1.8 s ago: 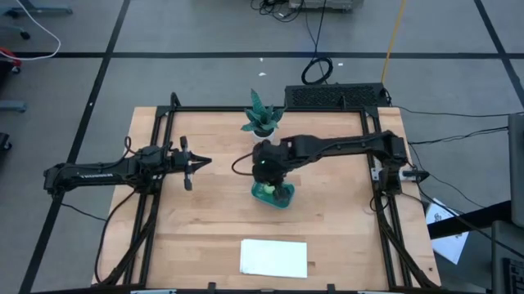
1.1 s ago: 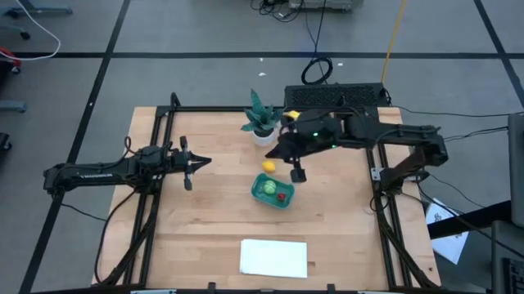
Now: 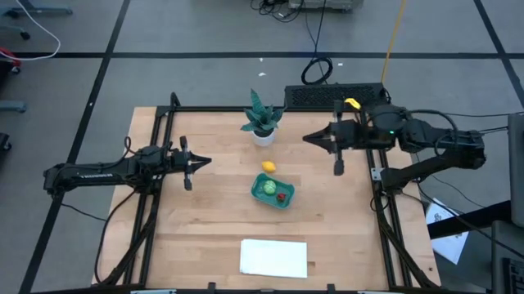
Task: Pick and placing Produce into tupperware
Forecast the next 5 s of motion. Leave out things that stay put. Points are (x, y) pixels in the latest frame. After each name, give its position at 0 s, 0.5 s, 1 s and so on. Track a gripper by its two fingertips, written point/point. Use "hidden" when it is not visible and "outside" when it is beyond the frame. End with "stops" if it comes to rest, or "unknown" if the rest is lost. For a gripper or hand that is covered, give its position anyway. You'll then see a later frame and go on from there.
robot's left gripper: (212, 160)/(212, 161) (212, 160)/(212, 161) (212, 160)/(212, 161) (212, 160)/(212, 161) (212, 160)/(212, 161) (212, 160)/(212, 161) (212, 160)/(212, 161) (211, 153)/(211, 154) (211, 146)/(211, 147) (219, 134)/(219, 136) (232, 133)/(232, 135)
robot's right gripper: (305, 138)/(305, 138) (323, 136)/(323, 136) (321, 157)/(321, 157) (324, 168)/(324, 168) (329, 162)/(329, 162) (326, 166)/(326, 166) stops

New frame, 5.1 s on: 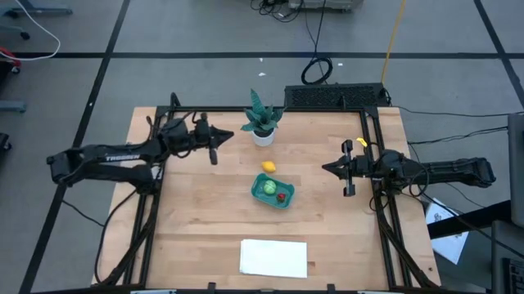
robot's left gripper: (234, 133)/(234, 134) (238, 130)/(238, 131) (255, 133)/(255, 135) (266, 136)/(265, 137) (270, 138)/(270, 139) (254, 147)/(253, 148) (264, 145)/(264, 146) (276, 151)/(276, 152) (278, 161)/(277, 161) (279, 160)/(278, 161) (281, 152)/(280, 153)

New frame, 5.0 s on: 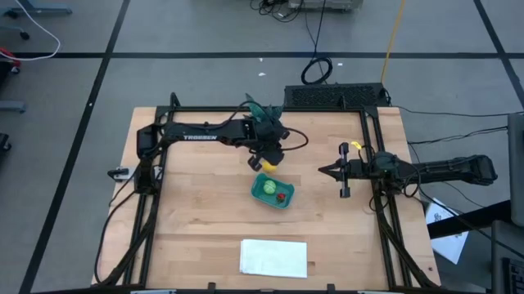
robot's left gripper: (281, 152)/(280, 153) (277, 160)/(276, 161) (276, 164)/(275, 165) (277, 163)/(271, 168) (277, 157)/(268, 169) (277, 157)/(270, 171) (278, 159)/(271, 173) (276, 159)/(269, 173) (275, 159)/(267, 172) (274, 161)/(270, 168) (275, 160)/(270, 168)

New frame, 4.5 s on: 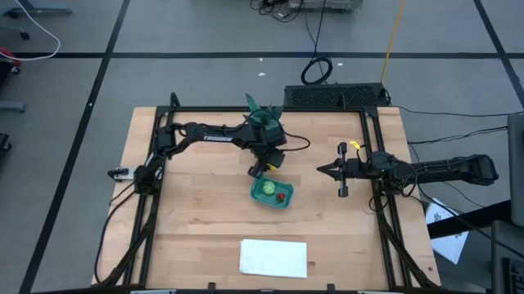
yellow lemon: (270, 165) hidden hidden hidden (280, 162) (273, 154) (264, 147) (252, 148) (245, 150) (247, 156) (251, 163)
robot's left gripper: (274, 161)/(270, 168) (275, 160)/(270, 168) (282, 155)/(277, 163) (283, 162)/(277, 170) (283, 156)/(277, 165) (276, 151)/(271, 161) (264, 137)/(259, 148) (251, 138)/(248, 150) (246, 147)/(244, 158) (246, 150)/(243, 161) (248, 158)/(244, 170)

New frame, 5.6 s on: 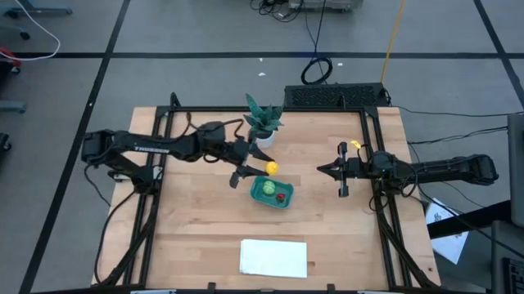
yellow lemon: (272, 168) (282, 171) (284, 177) (283, 180) (282, 182) (281, 185) (280, 185) (282, 185) (282, 189) stops
robot's left gripper: (272, 163)/(268, 174) (283, 167)/(279, 177) (288, 172)/(285, 182) (285, 173)/(282, 182) (284, 177)/(282, 186) (281, 181)/(280, 189) (282, 181)/(281, 189) (282, 182)/(282, 190) (282, 186)/(282, 194) stops

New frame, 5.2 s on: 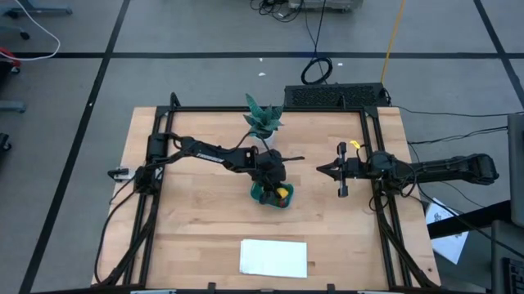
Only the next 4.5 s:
robot's left gripper: (282, 189)/(281, 197) (282, 188)/(281, 196) (282, 187)/(281, 197) (284, 186)/(282, 197) (284, 188)/(283, 194) (278, 181)/(278, 182) (269, 162)/(269, 162) (248, 150)/(248, 150) (241, 152)/(241, 152) (220, 152)/(220, 152)

